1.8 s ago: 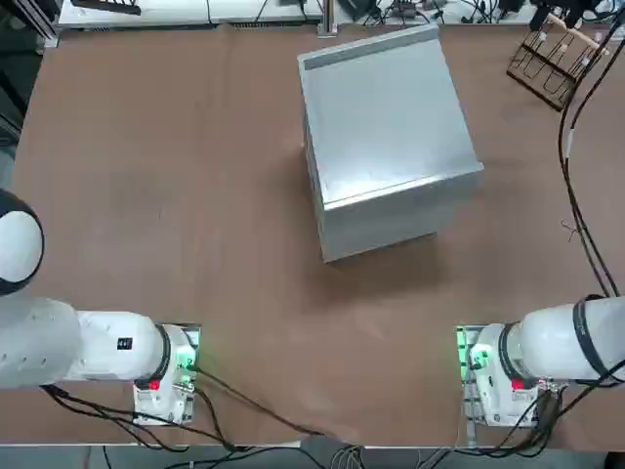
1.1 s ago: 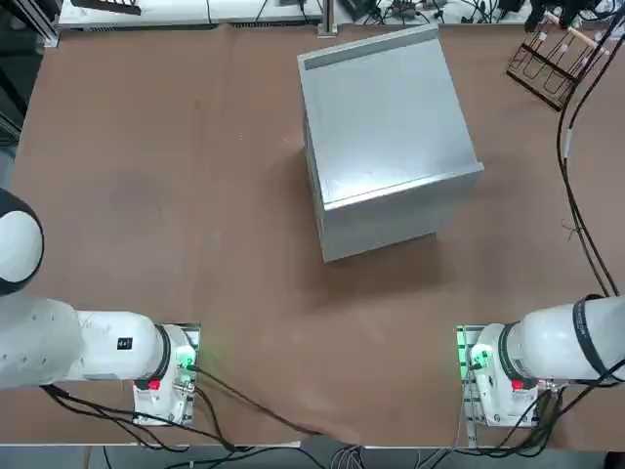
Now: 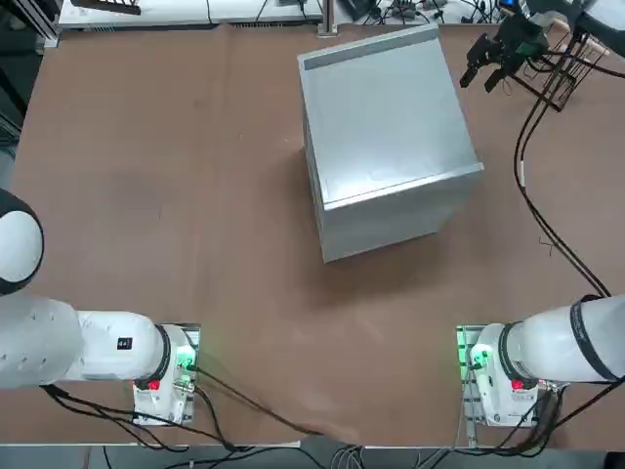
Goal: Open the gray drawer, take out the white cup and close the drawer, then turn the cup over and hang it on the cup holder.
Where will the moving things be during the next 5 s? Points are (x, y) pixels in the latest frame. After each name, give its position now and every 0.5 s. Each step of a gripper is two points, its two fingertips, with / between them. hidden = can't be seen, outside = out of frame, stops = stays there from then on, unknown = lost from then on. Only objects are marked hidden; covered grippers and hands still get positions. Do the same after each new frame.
gray wooden drawer: hidden hidden hidden hidden hidden hidden hidden (473, 119) (484, 116) (489, 115) (489, 114)
white smiley cup: hidden hidden hidden hidden hidden hidden hidden (469, 121) (479, 120) stops
right gripper: (463, 85)/(488, 90) (459, 89)/(479, 99) (456, 93)/(471, 108) (456, 95)/(472, 109) (456, 95)/(470, 111) (458, 97)/(472, 111) (478, 92)/(492, 108) (499, 88)/(512, 104) (516, 85)/(530, 101) (526, 72)/(547, 79) (536, 43)/(561, 45)

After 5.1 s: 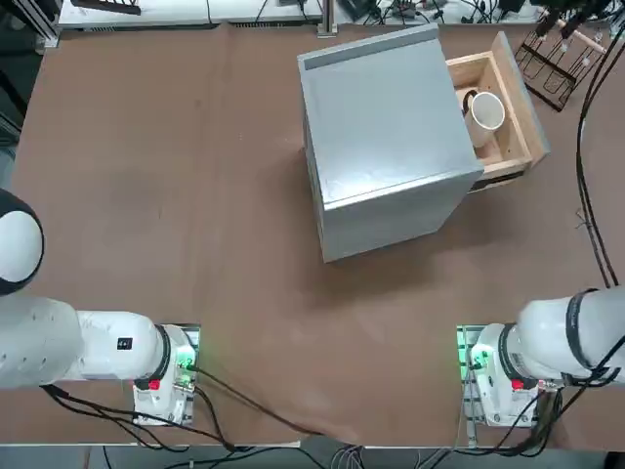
white smiley cup: (483, 118) (483, 118) (483, 118) (483, 118) (483, 118) (483, 118) (483, 118) (483, 118) (485, 114) (494, 95) (502, 75)
right gripper: (539, 34)/(564, 36) (510, 43)/(535, 40) (496, 63)/(510, 51) (490, 96)/(502, 74) (486, 116)/(497, 89) (482, 128)/(490, 99) (485, 135)/(489, 107) (485, 140)/(488, 115) (485, 135)/(488, 119) (489, 109)/(493, 95) (493, 84)/(497, 71)

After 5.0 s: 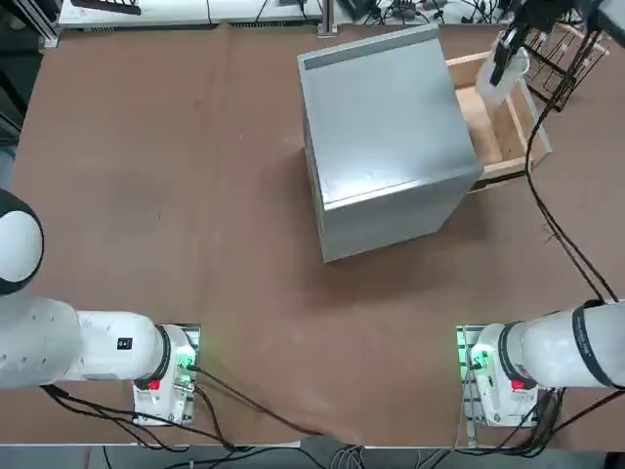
white smiley cup: (502, 75) (535, 81) (568, 87) (588, 96) (570, 115) (552, 135) (536, 148) stops
right gripper: (493, 84)/(497, 71) (526, 83)/(530, 72) (558, 81)/(562, 72) (579, 85)/(583, 77) (565, 105)/(567, 98) (551, 126)/(550, 118) (540, 139)/(537, 130) (545, 131)/(532, 114) (551, 116)/(530, 95) (555, 106)/(530, 88) (551, 103)/(528, 86)

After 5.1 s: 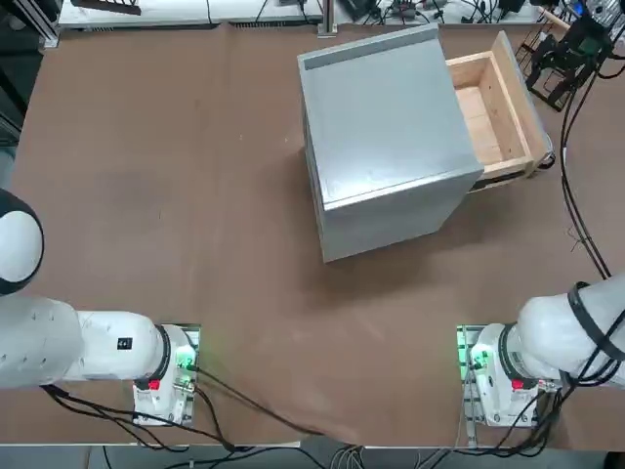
gray wooden drawer: (489, 114) (487, 115) (475, 118) (463, 120) (447, 124) (438, 126) hidden hidden hidden hidden hidden
right gripper: (550, 103)/(527, 86) (538, 102)/(528, 90) (521, 101)/(514, 92) (504, 100)/(500, 93) (487, 108)/(483, 101) (474, 112)/(471, 105) (468, 108)/(465, 101) (462, 105)/(459, 98) (498, 65)/(487, 62) (542, 59)/(527, 53) (572, 81)/(558, 68)

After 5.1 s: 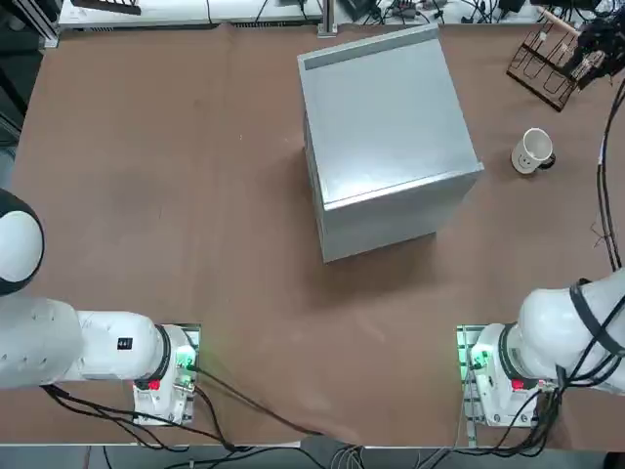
right gripper: (580, 86)/(565, 72) (596, 104)/(582, 99) (586, 130)/(589, 119) (583, 142)/(585, 126) (580, 153)/(580, 133) (573, 165)/(574, 140) (558, 172)/(561, 147) (550, 174)/(554, 150) (545, 173)/(551, 151) (540, 172)/(548, 156) (539, 168)/(545, 159)

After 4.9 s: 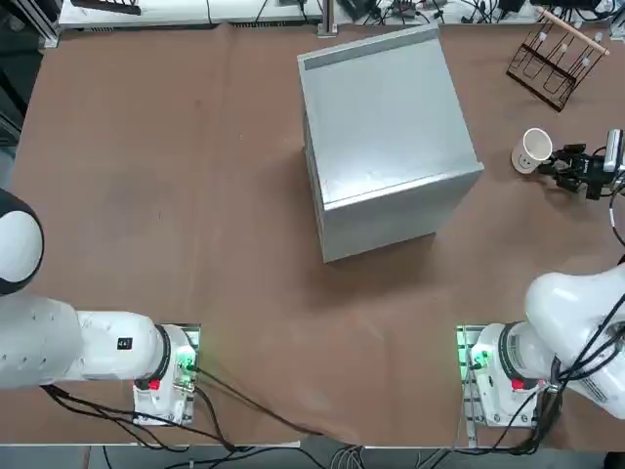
white smiley cup: (533, 150) (534, 145) (540, 131) (567, 107) (565, 88) (558, 80) (555, 73) (553, 73) (549, 81) (550, 74) (551, 67)
right gripper: (538, 170)/(545, 159) (542, 160)/(545, 155) (548, 146)/(551, 141) (578, 119)/(580, 113) (580, 97)/(581, 92) (572, 87)/(573, 88) (569, 78)/(570, 82) (567, 77)/(566, 83) (563, 85)/(561, 92) (564, 77)/(562, 84) (565, 69)/(563, 76)

